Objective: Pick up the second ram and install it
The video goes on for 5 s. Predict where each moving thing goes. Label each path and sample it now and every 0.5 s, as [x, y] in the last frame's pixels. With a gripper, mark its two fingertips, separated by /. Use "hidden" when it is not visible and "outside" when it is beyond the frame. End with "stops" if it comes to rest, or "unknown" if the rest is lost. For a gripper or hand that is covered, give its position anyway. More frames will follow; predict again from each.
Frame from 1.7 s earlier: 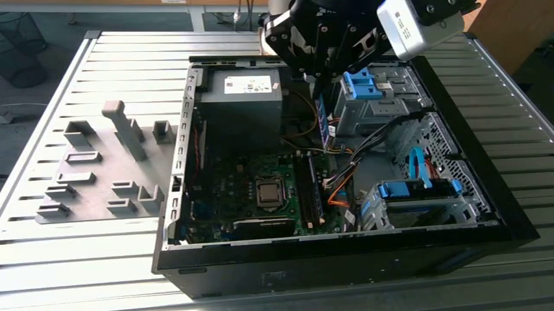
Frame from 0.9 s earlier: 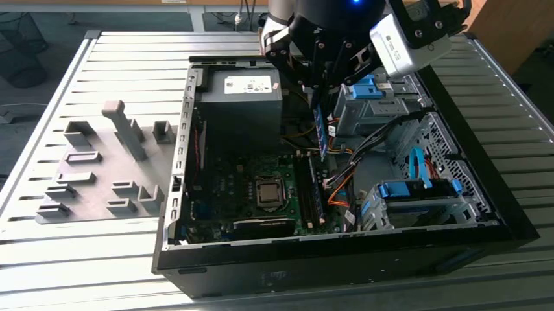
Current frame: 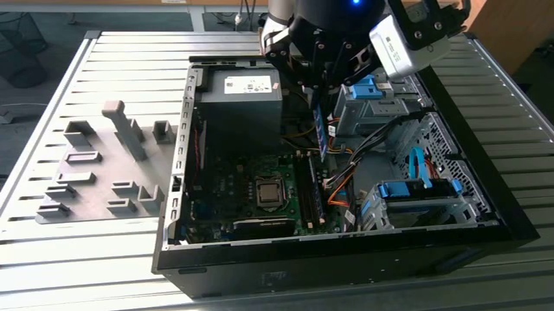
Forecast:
blue RAM stick: [320, 132] [320, 133] [320, 135] [319, 138] [318, 140] [317, 142] [316, 144] [316, 146] [316, 148] [314, 152] [313, 157]
gripper: [316, 115]/[313, 115] [315, 116]/[312, 116] [315, 117]/[312, 117] [313, 121]/[310, 121] [311, 125]/[308, 125] [310, 127]/[307, 127] [310, 127]/[307, 127] [310, 127]/[307, 127] [310, 129]/[307, 129] [309, 133]/[307, 134] [309, 138]/[306, 138]

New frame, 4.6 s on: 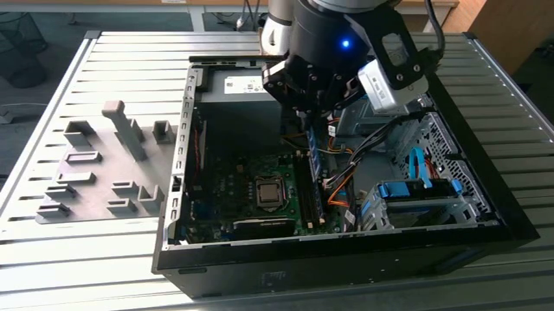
blue RAM stick: [314, 153] [313, 158] [312, 162] [311, 166] [311, 168] [311, 169] [311, 170] [311, 171] [310, 173] stops
gripper: [309, 134]/[306, 134] [308, 139]/[306, 139] [308, 143]/[305, 143] [307, 146]/[304, 147] [307, 149]/[304, 149] [307, 149]/[304, 149] [307, 150]/[304, 150] [307, 153]/[305, 153] [307, 156]/[304, 156] stops

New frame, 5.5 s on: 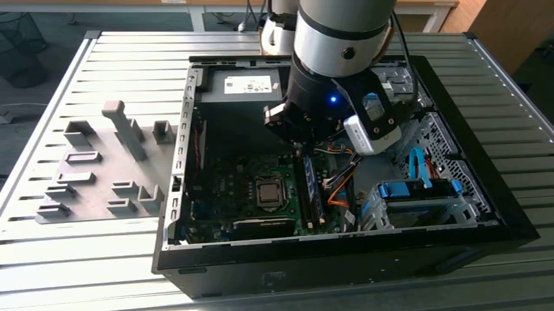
blue RAM stick: [309, 178] [309, 180] [308, 182] [308, 183] [307, 184] [306, 186] [306, 188] [305, 190] [305, 192] stops
gripper: [306, 160]/[304, 160] [305, 163]/[303, 163] [305, 166]/[302, 166] [305, 167]/[302, 167] [305, 167]/[303, 168] [305, 170]/[303, 170] [305, 174]/[302, 174] [304, 176]/[302, 176] [304, 178]/[302, 178] stops

